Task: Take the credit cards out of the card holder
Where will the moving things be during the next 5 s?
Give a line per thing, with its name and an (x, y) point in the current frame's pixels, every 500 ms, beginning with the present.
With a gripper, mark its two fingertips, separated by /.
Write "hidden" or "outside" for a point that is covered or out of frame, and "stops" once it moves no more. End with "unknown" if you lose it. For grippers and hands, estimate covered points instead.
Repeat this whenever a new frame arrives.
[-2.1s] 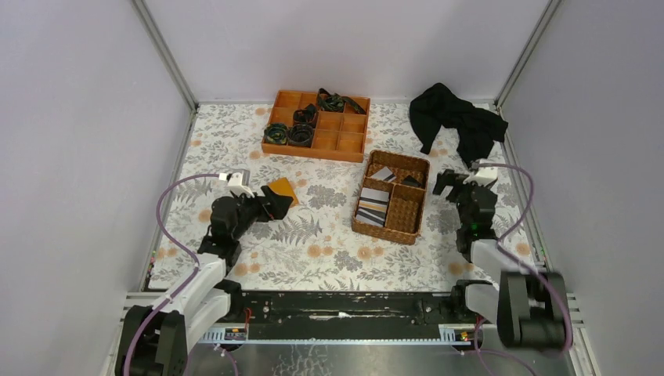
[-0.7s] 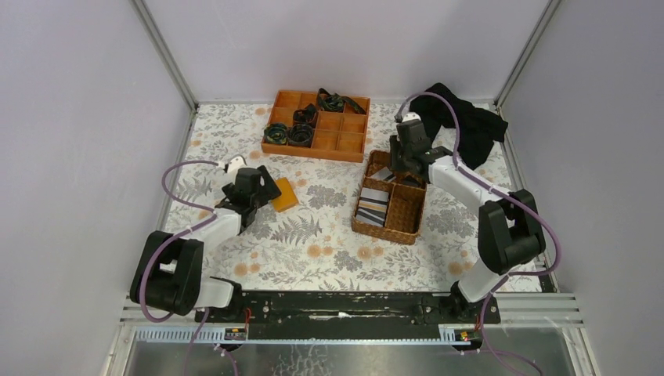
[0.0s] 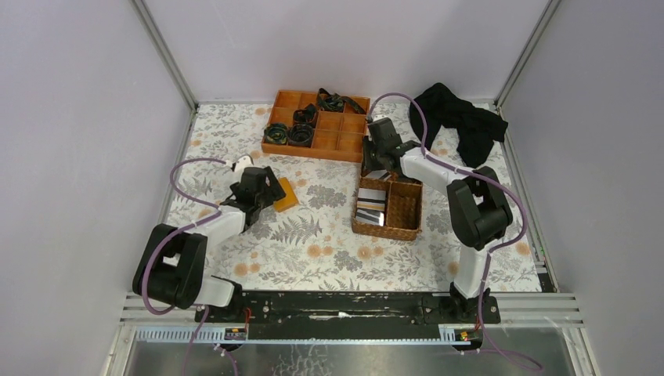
orange card holder: (281, 194) (281, 194) (281, 194) (284, 197) (294, 206) stops
robot's left gripper: (259, 199)/(281, 188) (260, 199)/(283, 188) (258, 195)/(281, 183) (260, 191)/(272, 184) (277, 200)/(294, 192) (269, 211)/(290, 202) (280, 216)/(300, 209) (284, 218)/(303, 210) (278, 214)/(297, 206) (265, 208)/(283, 198) (265, 205)/(278, 194)
robot's right gripper: (365, 162)/(370, 161) (375, 134)/(382, 134) (330, 143)/(341, 140) (334, 167)/(341, 165) (349, 170)/(368, 167) (330, 174)/(339, 172) (328, 178)/(339, 175) (327, 185)/(337, 181) (313, 184)/(323, 178) (308, 192)/(308, 192) (302, 203)/(304, 200)

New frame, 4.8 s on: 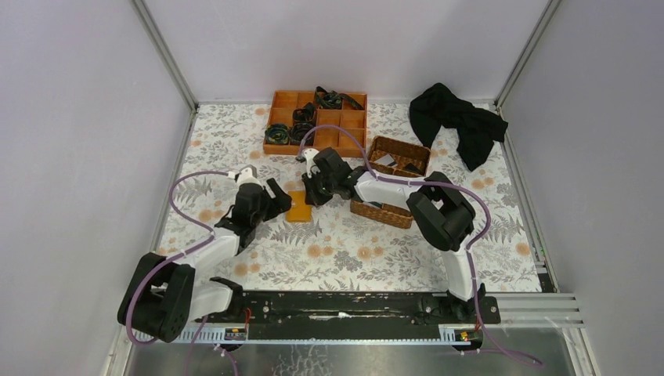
robot's left gripper: (271, 205)/(290, 197) (263, 209)/(272, 199) (259, 208)/(269, 199) (256, 213)/(267, 204) (284, 230)/(292, 223) (290, 226)/(298, 219) (287, 216)/(296, 208) (279, 221)/(291, 213) (288, 219)/(288, 219) (305, 225)/(305, 225) (299, 225)/(299, 225)
robot's right gripper: (305, 199)/(305, 199) (292, 194)/(298, 188) (315, 172)/(317, 170) (313, 186)/(315, 184) (308, 183)/(311, 181) (308, 191)/(311, 188) (319, 201)/(322, 198) (297, 185)/(307, 177) (297, 192)/(301, 189) (294, 193)/(303, 187) (294, 207)/(305, 197)

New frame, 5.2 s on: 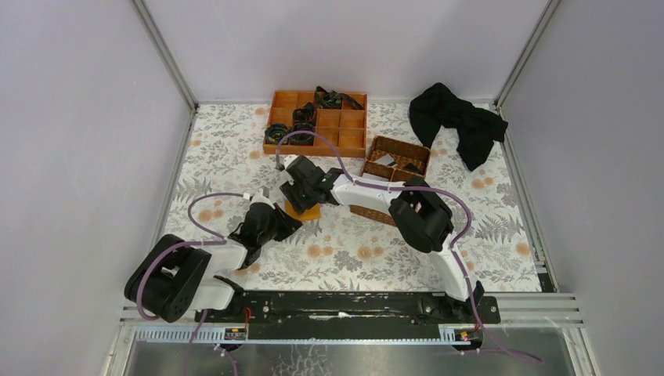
orange card holder: (302, 209) (301, 209) (301, 209) (301, 208) (302, 208) (301, 208) (301, 201) (308, 201) (306, 200) (300, 194) (299, 193)
robot's left gripper: (301, 224)/(301, 224) (301, 223)/(301, 223) (300, 223)/(300, 223) (300, 223)/(300, 223) (300, 223)/(300, 223) (303, 223)/(303, 223) (302, 219)/(302, 219) (301, 212)/(301, 212) (306, 201)/(306, 201) (301, 195)/(301, 195) (297, 185)/(297, 185)
robot's right gripper: (293, 207)/(304, 197) (301, 201)/(301, 201) (291, 203)/(303, 194) (293, 199)/(300, 194) (297, 196)/(297, 196) (296, 196)/(296, 196) (301, 184)/(301, 184) (306, 182)/(306, 182) (304, 183)/(304, 183) (297, 177)/(304, 173) (310, 191)/(311, 191)

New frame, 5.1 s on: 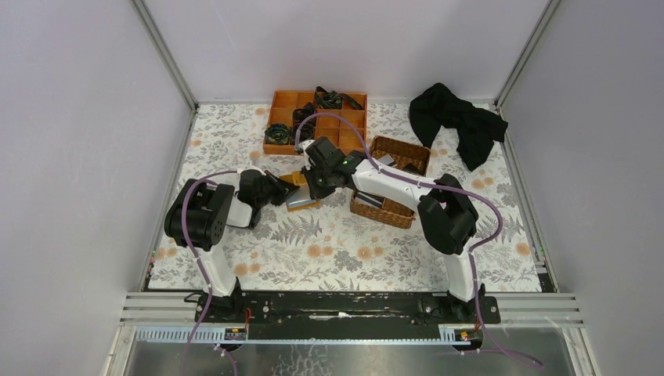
orange card holder: (299, 192) (299, 192) (300, 193) (311, 205) (322, 217) (325, 217) (322, 212) (321, 213) (325, 216) (325, 219) (322, 222)
robot's left gripper: (297, 185)/(297, 185) (295, 183)/(295, 183) (291, 187)/(291, 187) (296, 178)/(296, 178) (302, 186)/(302, 186) (303, 189)/(303, 189) (296, 182)/(296, 182) (310, 203)/(310, 203) (319, 202)/(319, 202) (316, 207)/(316, 207) (314, 213)/(314, 213)
robot's right gripper: (311, 194)/(311, 194) (294, 181)/(294, 181) (295, 180)/(295, 180) (308, 201)/(308, 201) (322, 213)/(322, 213) (325, 206)/(325, 206) (316, 200)/(316, 200) (312, 207)/(312, 207) (318, 206)/(318, 205) (325, 211)/(340, 202) (333, 222)/(346, 215)

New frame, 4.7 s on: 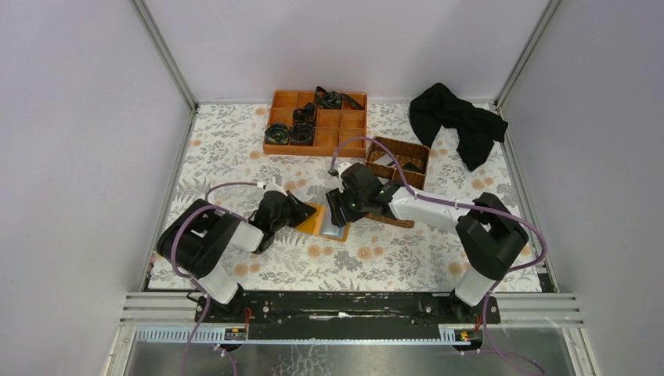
orange card holder: (323, 220) (322, 223) (322, 225) (318, 225) (315, 224) (313, 224) (304, 223) (304, 221) (305, 218) (309, 215) (313, 212)
robot's left gripper: (315, 210)/(315, 210) (314, 214)/(314, 214) (313, 216)/(313, 216) (308, 218)/(308, 218) (289, 213)/(303, 206) (279, 213)/(300, 201) (279, 212)/(297, 205) (288, 219)/(306, 218) (297, 216)/(313, 213) (303, 220)/(317, 216) (308, 215)/(321, 211)
robot's right gripper: (332, 220)/(347, 212) (331, 222)/(343, 216) (324, 226)/(334, 220) (311, 224)/(321, 218) (305, 222)/(315, 217) (296, 219)/(305, 213) (288, 222)/(297, 216) (285, 220)/(296, 215) (290, 213)/(301, 208) (295, 212)/(307, 205) (299, 203)/(314, 196)

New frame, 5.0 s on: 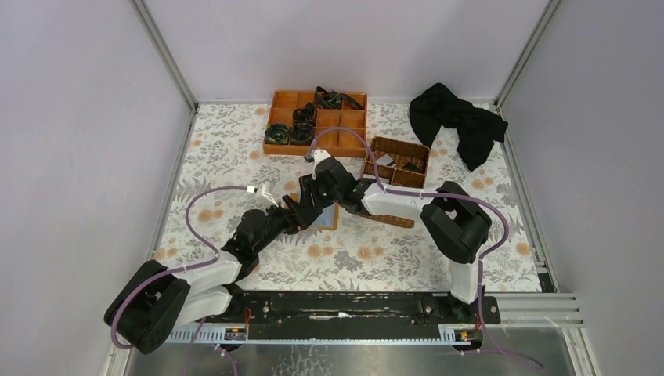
wicker basket: (392, 182) (392, 182) (392, 182) (392, 182) (392, 182) (393, 181) (402, 174) (410, 170) stops
robot's left gripper: (308, 214)/(320, 210) (308, 215)/(319, 211) (296, 214)/(310, 210) (308, 207)/(321, 206) (319, 216)/(333, 213) (321, 215)/(336, 211) (314, 195)/(329, 187) (272, 202)/(287, 191) (288, 207)/(300, 201) (281, 207)/(292, 200) (272, 192)/(293, 178)
robot's right gripper: (299, 202)/(313, 195) (297, 204)/(311, 197) (284, 205)/(297, 199) (298, 196)/(313, 190) (315, 202)/(331, 199) (320, 201)/(335, 200) (346, 190)/(359, 191) (357, 203)/(370, 203) (340, 204)/(354, 203) (322, 206)/(331, 204) (305, 204)/(306, 204)

